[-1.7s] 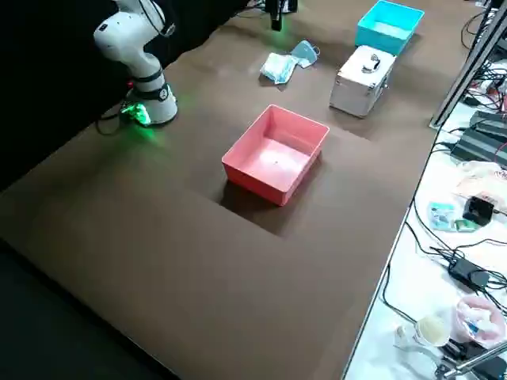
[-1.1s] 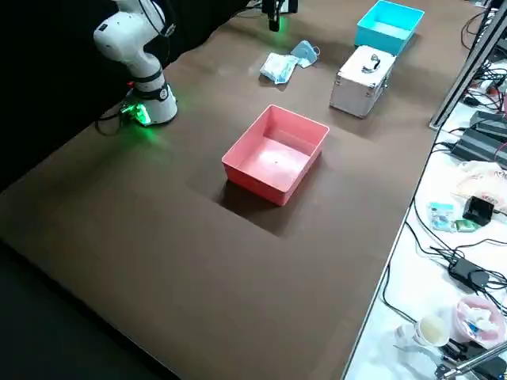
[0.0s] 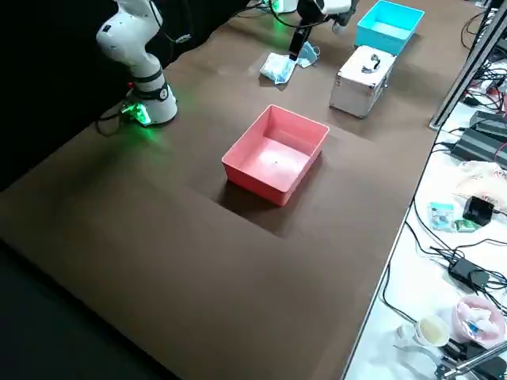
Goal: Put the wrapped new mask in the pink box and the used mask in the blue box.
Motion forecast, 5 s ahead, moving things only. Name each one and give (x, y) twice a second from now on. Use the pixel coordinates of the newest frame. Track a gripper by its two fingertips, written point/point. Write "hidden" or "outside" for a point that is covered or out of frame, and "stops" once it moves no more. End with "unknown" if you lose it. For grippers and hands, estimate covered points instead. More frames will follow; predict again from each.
mask in plastic wrapper: (278, 68) (278, 68) (278, 68) (278, 68) (278, 68) (277, 69) (278, 70) (281, 72) (283, 74) (281, 93) (276, 123)
unwrapped blue mask: (305, 54) hidden hidden hidden hidden hidden hidden hidden hidden hidden (364, 17)
left gripper: (292, 59)/(303, 40) (288, 63)/(300, 45) (284, 67)/(296, 49) (279, 73)/(292, 55) (273, 81)/(285, 64) (272, 80)/(282, 66) (273, 80)/(281, 69) (276, 80)/(282, 71) (280, 79)/(284, 74) (277, 99)/(280, 94) (269, 131)/(273, 126)
right gripper: outside outside outside (337, 18)/(345, 11) (323, 31)/(331, 23) (311, 41)/(320, 32) (304, 48)/(313, 39) (303, 52)/(309, 45) (301, 55)/(306, 51) (320, 41)/(324, 38) (353, 15)/(356, 12)

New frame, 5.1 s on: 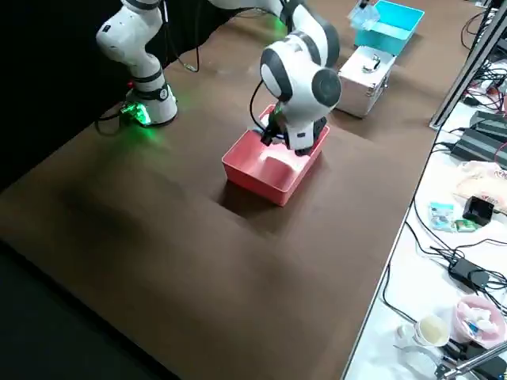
mask in plastic wrapper: (274, 131) (276, 151) (277, 157) stops
unwrapped blue mask: (364, 17) (390, 4) (401, 0) (405, 0) (407, 1) (405, 3) (397, 12) (389, 21) (382, 28) stops
left gripper: (267, 140)/(271, 135) (265, 153)/(274, 141) (266, 141)/(278, 123) (270, 116)/(284, 94) (273, 92)/(288, 66) (274, 67)/(291, 43) (268, 60)/(285, 38) (261, 56)/(279, 34) (255, 52)/(273, 30) stops
right gripper: (361, 8)/(364, 6) outside outside outside outside outside outside outside (392, 6)/(402, 0) outside outside

